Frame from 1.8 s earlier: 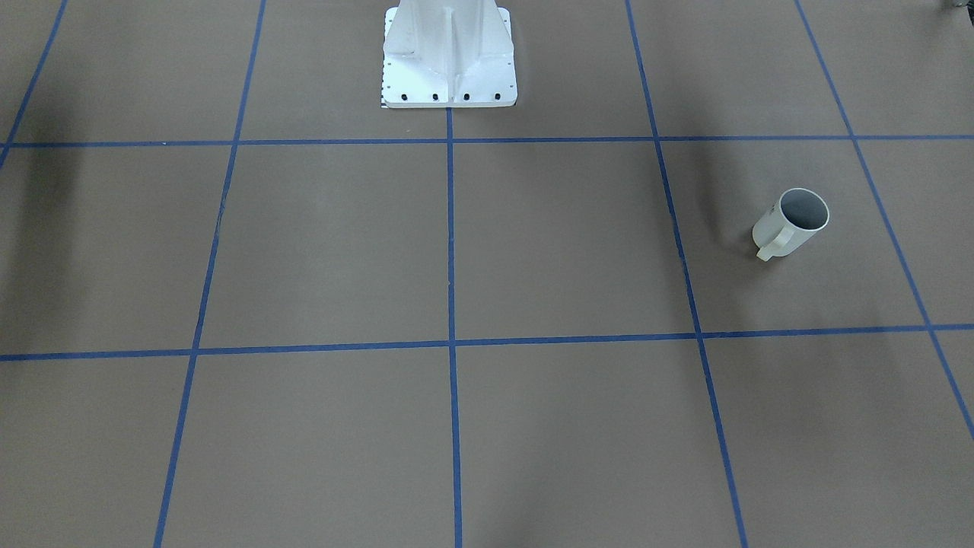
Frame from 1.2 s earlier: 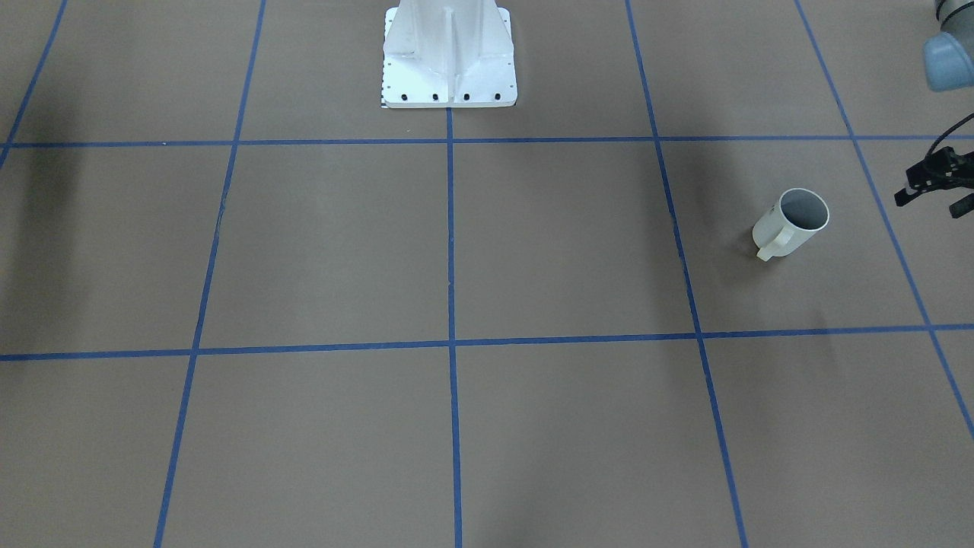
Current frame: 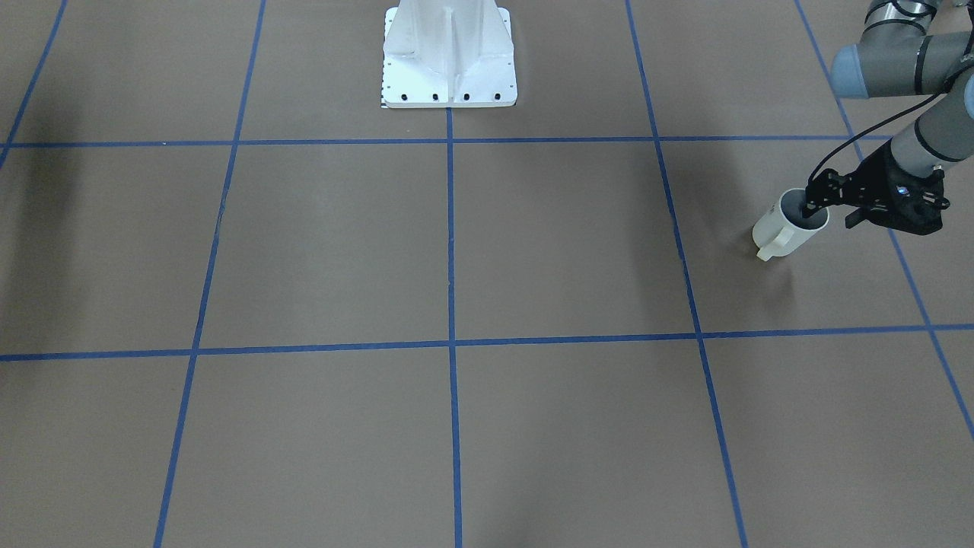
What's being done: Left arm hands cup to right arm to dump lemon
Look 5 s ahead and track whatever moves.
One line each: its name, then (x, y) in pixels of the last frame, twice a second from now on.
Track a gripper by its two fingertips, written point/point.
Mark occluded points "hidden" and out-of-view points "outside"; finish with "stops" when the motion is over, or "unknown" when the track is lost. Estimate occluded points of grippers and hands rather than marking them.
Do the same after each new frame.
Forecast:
white mug: (790, 224) (783, 219) (759, 217) (702, 219) (638, 234) (572, 254) (512, 268) (473, 259) (450, 243) (435, 230) (427, 222)
yellow-green lemon: hidden hidden hidden hidden hidden hidden (511, 272) (475, 262) (453, 246) (438, 233) (430, 224)
robot's left gripper: (842, 226)/(803, 217) (820, 227)/(817, 226) (797, 210)/(794, 209) (742, 213)/(740, 213) (635, 219)/(632, 220) (559, 252)/(557, 253) (518, 254)/(515, 255) (486, 237)/(483, 238) (465, 221)/(463, 222) (458, 216)/(456, 217) (448, 206)/(446, 207)
robot's right gripper: outside outside outside (24, 256)/outside (156, 280)/(94, 308) (315, 251)/(255, 276) (409, 206)/(354, 228) (439, 210)/(385, 228) (446, 211)/(391, 228) stops

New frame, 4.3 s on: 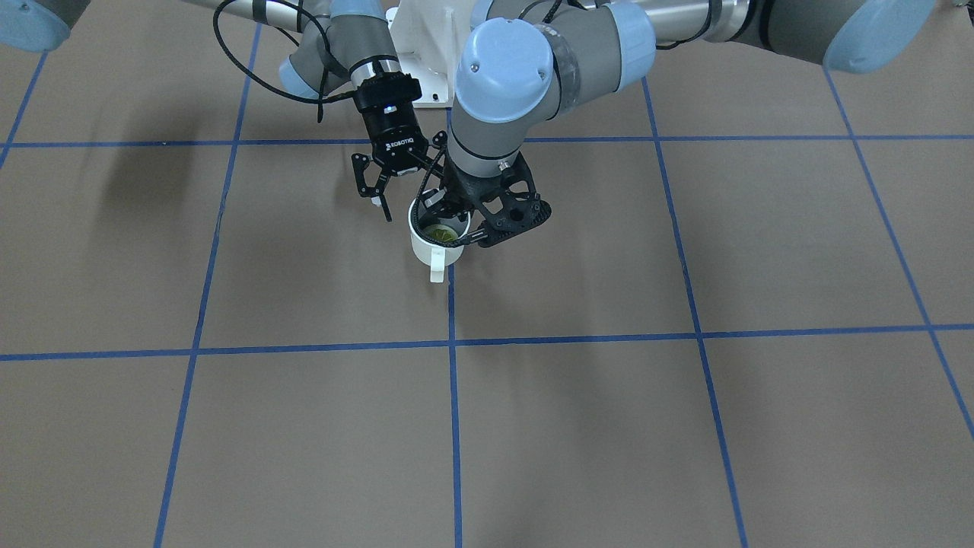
white mug: (438, 234) (431, 226) (423, 218) (419, 214) (416, 212) (407, 210) (387, 208) (376, 207) hidden hidden hidden
yellow-green lemon: (441, 237) (434, 228) (426, 219) (421, 215) (417, 211) (408, 209) (391, 211) (380, 212) hidden hidden hidden
robot's left gripper: (462, 219)/(460, 220) (452, 210)/(450, 211) (445, 203)/(443, 204) (440, 196)/(437, 197) (435, 194)/(433, 194) (437, 189)/(424, 193) (475, 177)/(411, 193) (487, 187)/(423, 205) (491, 195)/(428, 215) (493, 200)/(431, 220) (493, 204)/(432, 225)
robot's right gripper: (448, 211)/(393, 228) (447, 213)/(393, 229) (447, 214)/(392, 230) (446, 214)/(392, 231) (445, 216)/(392, 232) (443, 218)/(395, 232) (430, 219)/(381, 235) (302, 232)/(250, 249) (93, 207)/(48, 229) outside outside

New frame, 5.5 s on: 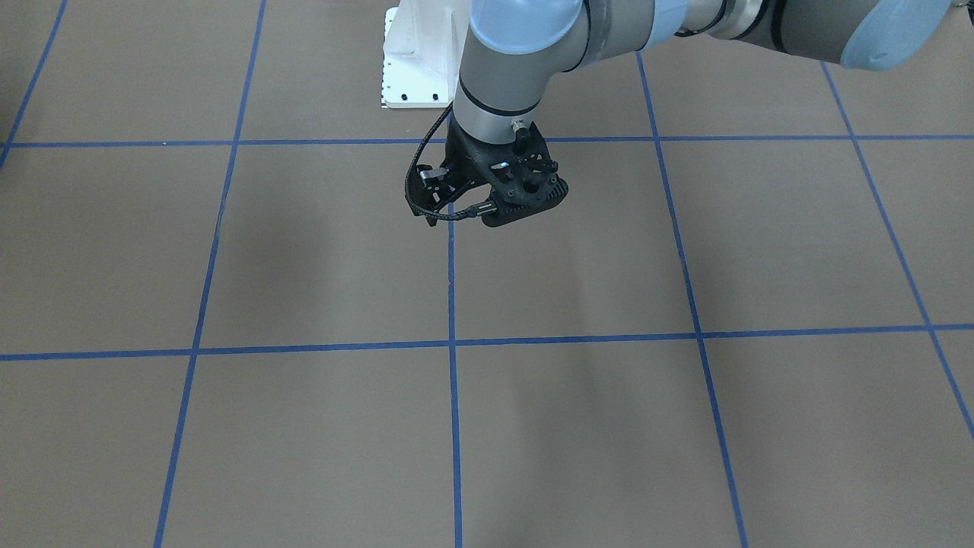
robot's left gripper: (492, 205)/(431, 225) (491, 204)/(429, 224) (488, 203)/(426, 222) (485, 201)/(423, 221) (483, 199)/(419, 218) (474, 194)/(408, 211) (476, 195)/(408, 212) (476, 195)/(408, 213) (477, 196)/(409, 214) (480, 200)/(413, 218) (481, 201)/(415, 220)

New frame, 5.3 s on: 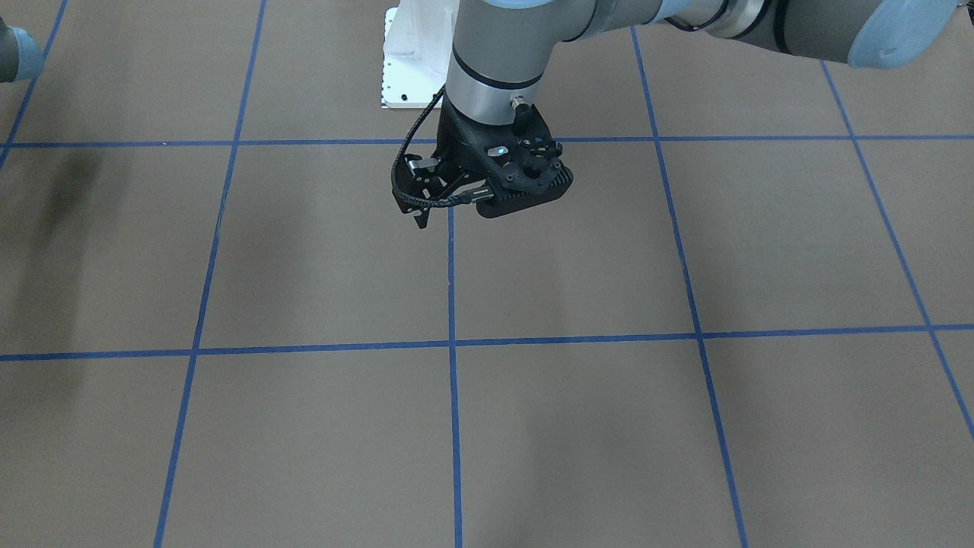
white mug: hidden hidden hidden (344, 282) (381, 275) (388, 273) (394, 270) stops
robot's left gripper: (488, 208)/(421, 227) (509, 229)/(442, 252) (499, 236)/(432, 260) (473, 234)/(401, 261) (442, 219)/(370, 240) (447, 222)/(381, 244) (444, 224)/(387, 243) (441, 231)/(399, 245) (433, 234)/(406, 243) (431, 233)/(405, 242) (426, 234)/(409, 240)
robot's right gripper: outside (53, 322)/(20, 335) (275, 336)/(220, 346) (385, 301)/(328, 305) (420, 291)/(365, 293) (426, 288)/(370, 291) stops

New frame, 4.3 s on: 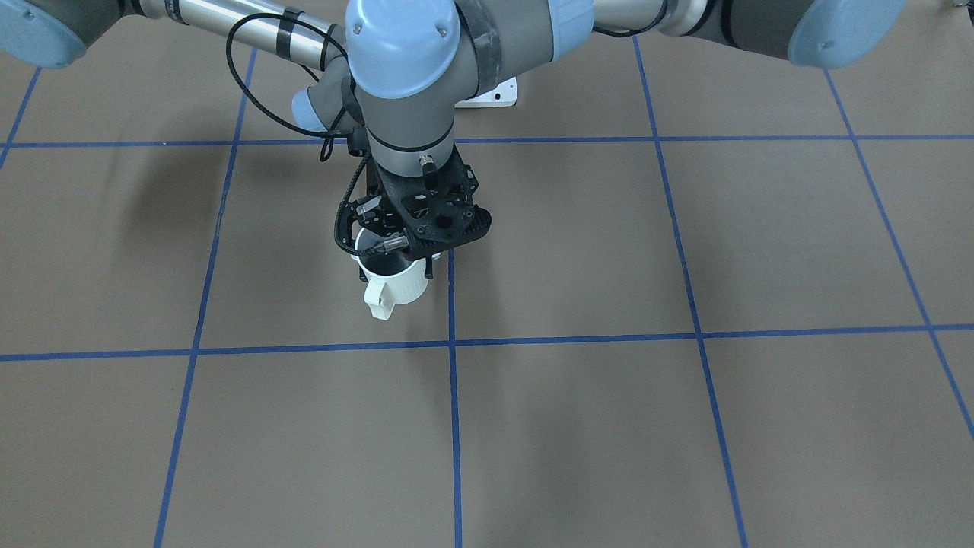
white mug: (393, 271) (391, 266) (389, 262) (387, 257) (433, 249) (531, 242) (696, 236) (750, 230) (801, 224) stops
robot's left gripper: (432, 234)/(405, 243) (429, 234)/(406, 241) (418, 236)/(415, 236) (409, 231)/(406, 232) (423, 225)/(419, 226) (575, 218)/(572, 219) (746, 226)/(743, 226) (821, 212)/(818, 212) (832, 213)/(829, 213) (830, 212)/(826, 212) (882, 211)/(834, 219)
robot's right gripper: (428, 286)/(370, 290) (428, 283)/(369, 287) (432, 277)/(373, 281) (431, 270)/(366, 275) (416, 281)/(354, 286) (378, 333)/(313, 340) (287, 378)/(218, 389) (193, 384)/(122, 396) (172, 371)/(99, 382) (158, 361)/(85, 370) (117, 332)/(42, 337)

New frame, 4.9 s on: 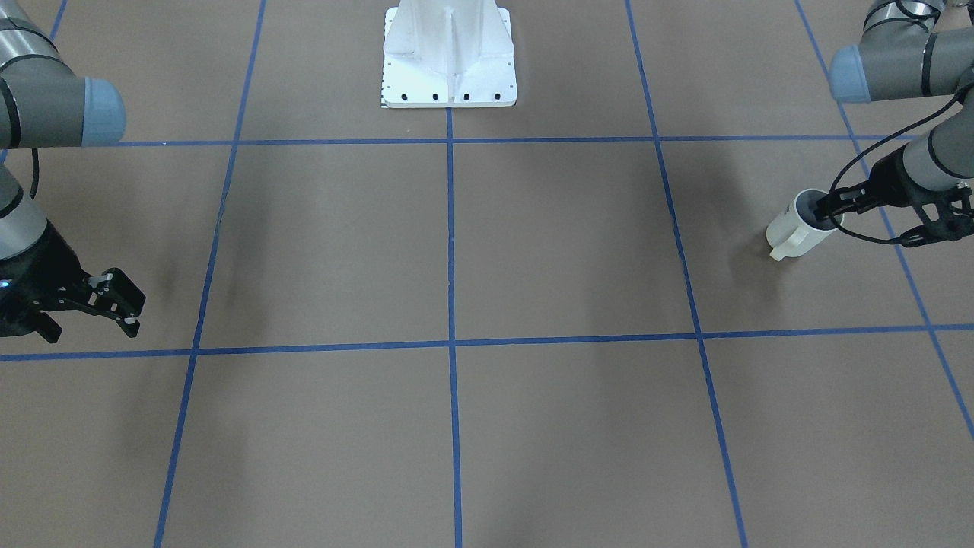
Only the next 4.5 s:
robot's left gripper: (871, 211)/(827, 220) (959, 212)/(901, 212) outside outside outside outside outside outside stops
robot's right gripper: (127, 337)/(52, 343) (14, 282)/outside outside outside outside outside outside outside outside outside

